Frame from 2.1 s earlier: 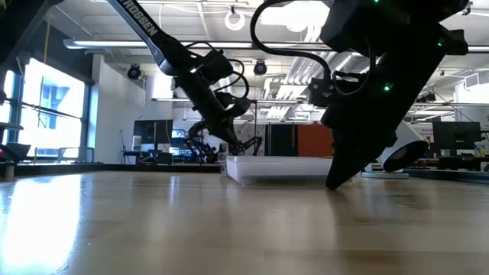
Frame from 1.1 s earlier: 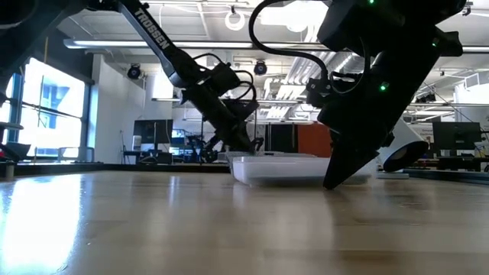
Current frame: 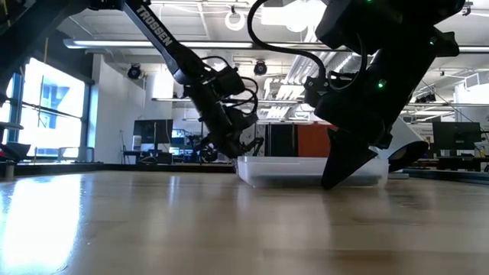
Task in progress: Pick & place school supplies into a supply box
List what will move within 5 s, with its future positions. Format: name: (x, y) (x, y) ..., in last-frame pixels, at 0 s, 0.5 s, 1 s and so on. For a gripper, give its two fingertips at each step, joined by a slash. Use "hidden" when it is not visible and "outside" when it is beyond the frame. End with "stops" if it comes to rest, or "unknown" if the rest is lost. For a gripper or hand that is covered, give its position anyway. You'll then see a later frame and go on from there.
translucent supply box with gray lid: (310, 171) (320, 172) (332, 170) (338, 163) (344, 154) (351, 154) (359, 161) (359, 164) (353, 164) (348, 165) (347, 165)
robot's left gripper: (243, 161)/(243, 161) (244, 166)/(245, 166) (250, 162)/(250, 162) (261, 153)/(261, 153) (271, 123)/(271, 123) (274, 122)/(275, 122) (276, 121)/(277, 121) (287, 111)/(288, 110) (306, 141)/(306, 141) (287, 115)/(288, 113) (183, 28)/(184, 26)
robot's right gripper: (325, 190)/(325, 190) (325, 190)/(325, 190) (326, 190)/(326, 190) (326, 191)/(326, 191) (326, 190)/(326, 190) (326, 191)/(326, 191) (338, 121)/(338, 121) (355, 60)/(355, 60) (391, 143)/(391, 143) (379, 94)/(379, 94) outside

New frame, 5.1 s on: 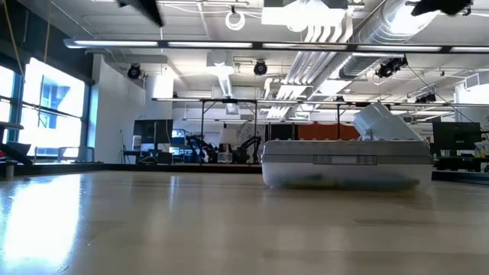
robot's left gripper: (168, 26)/(168, 25) (150, 27)/(147, 24) (152, 44)/(151, 43) (140, 58)/(138, 55) (130, 67)/(128, 65) (137, 84)/(137, 82) (136, 86)/(137, 85) stops
robot's right gripper: (410, 5)/(410, 5) outside (426, 4)/(426, 4) (421, 23)/(421, 23) (409, 33)/(409, 33) (411, 43)/(411, 43) stops

